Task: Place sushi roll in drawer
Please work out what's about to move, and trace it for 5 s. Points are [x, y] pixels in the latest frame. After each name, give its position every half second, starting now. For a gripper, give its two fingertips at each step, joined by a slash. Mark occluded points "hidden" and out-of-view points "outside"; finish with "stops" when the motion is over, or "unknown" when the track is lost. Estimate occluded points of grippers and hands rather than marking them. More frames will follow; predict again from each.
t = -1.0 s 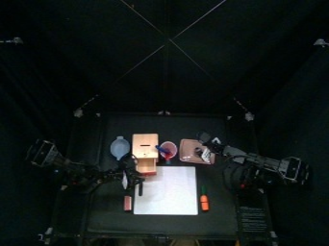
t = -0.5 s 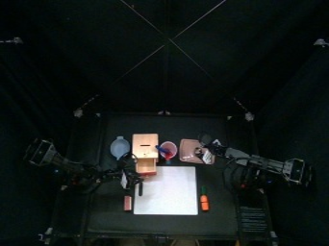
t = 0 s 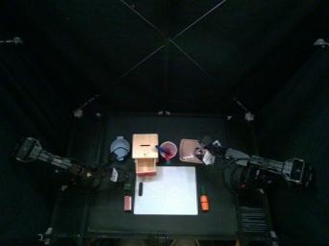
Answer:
left gripper: [131, 180]/[132, 176] [129, 175]/[130, 171] [128, 172]/[129, 167] [126, 168]/[127, 163] [125, 163]/[122, 156] [129, 171]/[123, 166] [132, 179]/[124, 174] [133, 182]/[124, 179] [133, 182]/[124, 179] [133, 181]/[125, 178] [132, 176]/[125, 173]

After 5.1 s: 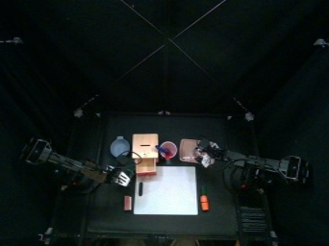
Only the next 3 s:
dark green sushi roll: [128, 174] [131, 169] [136, 164] [142, 162] [144, 164] [146, 164] [147, 164]
left gripper: [132, 175]/[125, 172] [134, 171]/[127, 166] [139, 166]/[134, 161] [144, 165]/[140, 160] [145, 167]/[142, 161] [148, 167]/[144, 161] [149, 167]/[145, 161]

